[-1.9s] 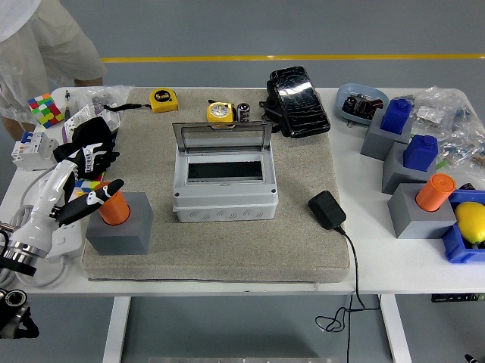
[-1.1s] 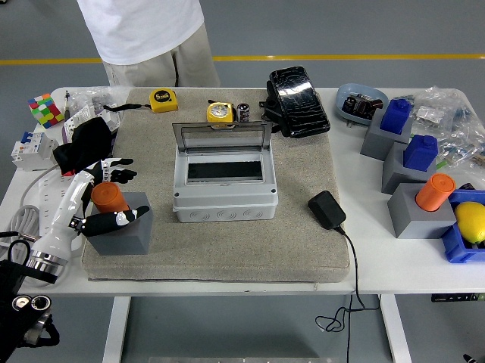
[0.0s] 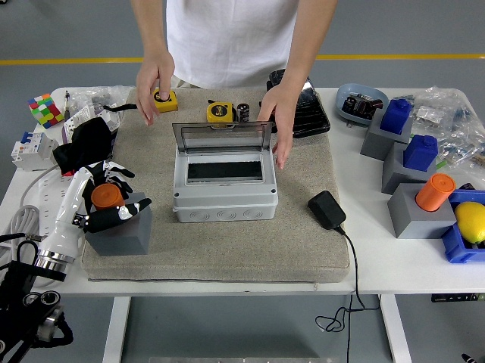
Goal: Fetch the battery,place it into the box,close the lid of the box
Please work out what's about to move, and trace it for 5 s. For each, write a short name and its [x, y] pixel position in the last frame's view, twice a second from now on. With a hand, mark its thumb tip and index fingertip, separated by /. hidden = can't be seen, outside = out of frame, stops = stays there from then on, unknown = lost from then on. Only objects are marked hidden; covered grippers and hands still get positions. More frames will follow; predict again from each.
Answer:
orange cylindrical battery: [111, 205] [113, 205] [114, 202] [119, 188] [167, 168] [208, 166] [230, 170] [231, 168] [230, 169] [223, 171] [216, 170]
left robot hand: [150, 200]/[134, 176] [152, 191]/[131, 185] [152, 181]/[133, 186] [161, 171]/[141, 175] [213, 175]/[196, 166] [250, 179]/[243, 162] [268, 186]/[261, 178] [270, 182]/[263, 174] [268, 182]/[269, 167] [266, 184]/[276, 157] [267, 165]/[274, 131]
human hand on the left: [164, 98]/[151, 122] [192, 134]/[174, 161] stops
human hand on the right: [260, 126]/[280, 166] [258, 139]/[276, 174] stops

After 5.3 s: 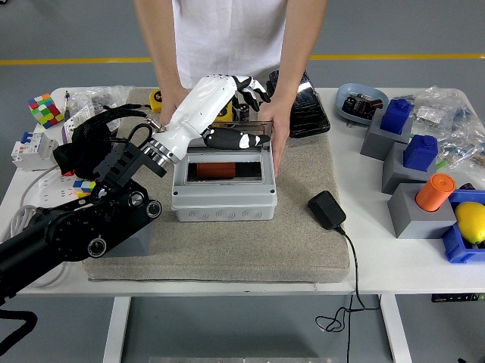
tinted transparent box lid: [223, 136] [223, 136] [223, 141] [223, 157] [223, 165] stops
left robot hand: [269, 138]/[269, 101] [250, 120]/[241, 94] [245, 146]/[238, 122] [240, 169]/[234, 147] [218, 152]/[216, 135] [187, 110]/[189, 96] [139, 85]/[140, 75] [120, 77]/[121, 69] [114, 75]/[115, 68] stops
human hand on the left: [192, 135]/[175, 161] [192, 135]/[174, 161] [192, 133]/[173, 160] [192, 134]/[173, 158] [146, 89]/[138, 112] [69, 12]/[79, 34] outside outside outside outside outside

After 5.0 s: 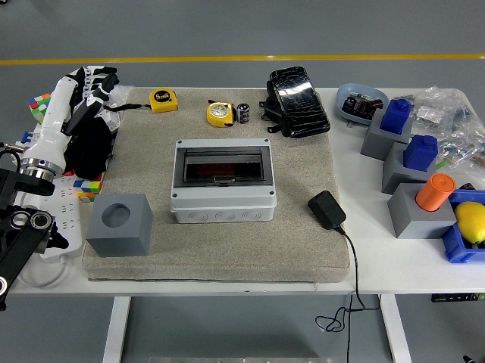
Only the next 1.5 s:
left robot hand: [115, 77]/[116, 70] [112, 76]/[113, 69] [109, 74]/[110, 67] [106, 72]/[109, 66]

